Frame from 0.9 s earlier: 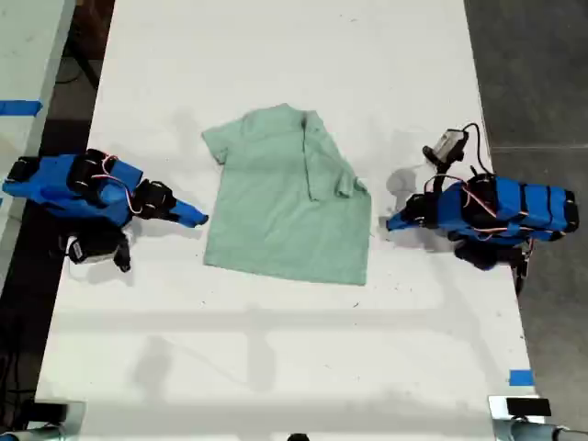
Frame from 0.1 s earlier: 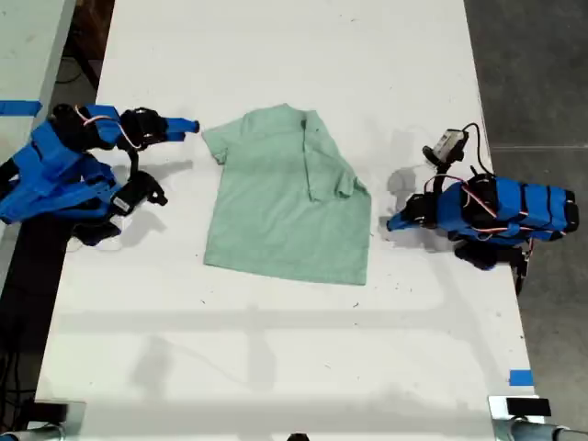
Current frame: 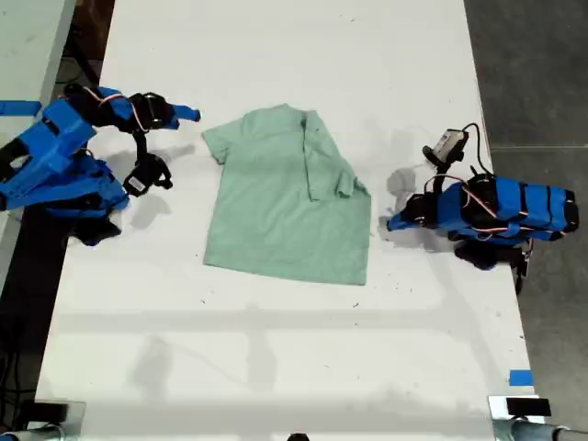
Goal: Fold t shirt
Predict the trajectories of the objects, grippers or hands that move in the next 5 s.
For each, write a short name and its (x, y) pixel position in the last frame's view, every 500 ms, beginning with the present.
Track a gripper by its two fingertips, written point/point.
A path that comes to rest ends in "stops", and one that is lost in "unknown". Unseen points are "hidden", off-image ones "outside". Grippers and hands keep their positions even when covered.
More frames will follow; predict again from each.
robot's left gripper: (186, 124)/(199, 121) (201, 126)/(217, 124) (213, 129)/(213, 129) (277, 137)/(278, 137) (280, 144)/(282, 144) (204, 167)/(204, 167) (209, 192)/(209, 192) stops

